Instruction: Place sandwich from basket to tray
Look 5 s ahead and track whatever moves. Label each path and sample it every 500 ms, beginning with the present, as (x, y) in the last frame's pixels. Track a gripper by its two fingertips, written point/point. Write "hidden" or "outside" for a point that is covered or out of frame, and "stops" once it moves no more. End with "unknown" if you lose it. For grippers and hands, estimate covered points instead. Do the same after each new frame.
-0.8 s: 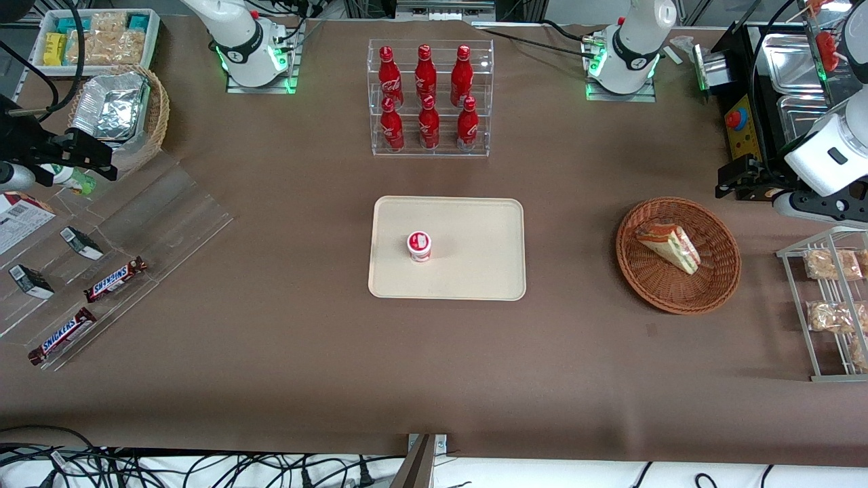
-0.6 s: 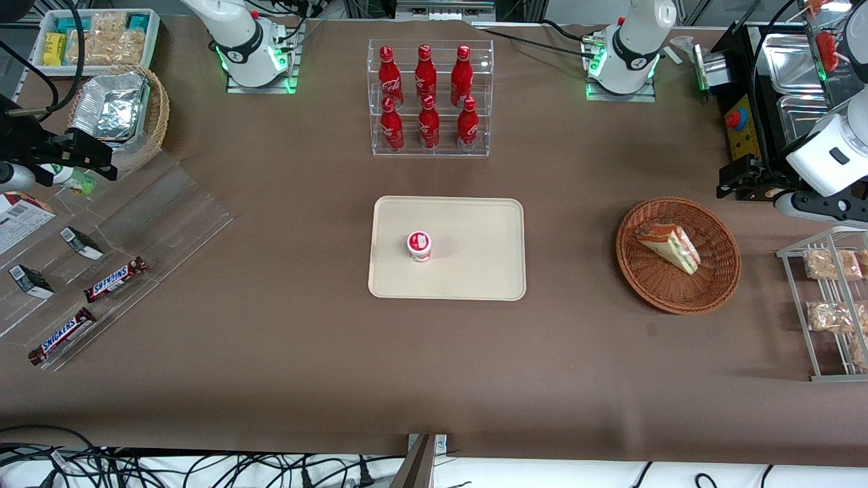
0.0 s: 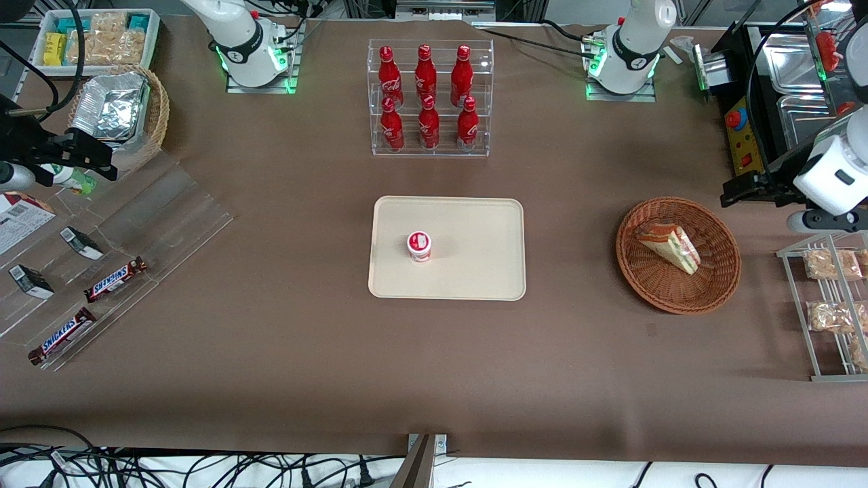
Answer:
wrapped triangular sandwich: (670, 247) (670, 247) (670, 247) (670, 247) (670, 247) (673, 247) (682, 248) (701, 247) (661, 240) (599, 232) (549, 229)
gripper: (724, 203)/(775, 202) (698, 226)/(737, 210) (675, 240)/(703, 217) (673, 248)/(696, 222) (662, 254)/(681, 228) (662, 251)/(674, 234) (679, 244)/(686, 236) (700, 236)/(707, 232) (665, 233)/(675, 232) (593, 212)/(602, 213) (538, 208)/(547, 209)

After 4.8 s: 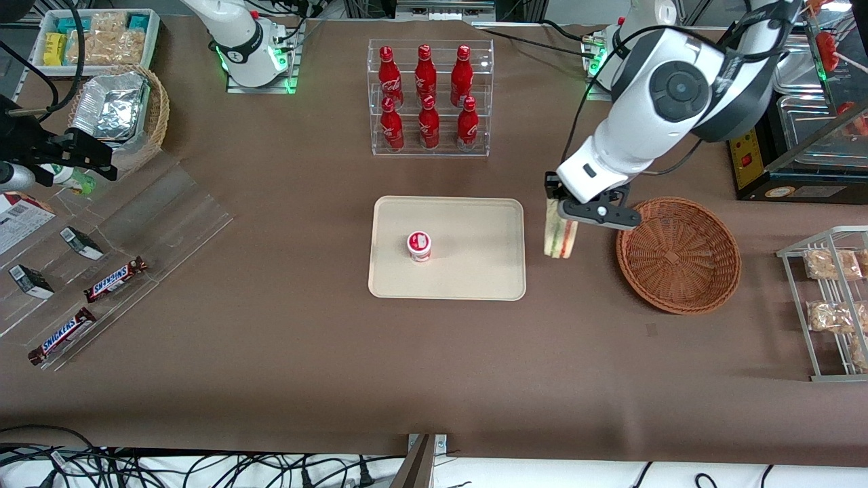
wrapped triangular sandwich: (560, 226) (531, 234) (502, 241) (489, 244) stops
gripper: (559, 205)/(568, 206) (510, 215)/(518, 216) (488, 227)/(495, 227) (484, 233)/(492, 233) (482, 232)/(492, 233) (476, 238)/(510, 238) (495, 253)/(536, 247) (552, 270)/(594, 255) (597, 262)/(640, 246) (659, 231)/(706, 222) (721, 193)/(776, 196)

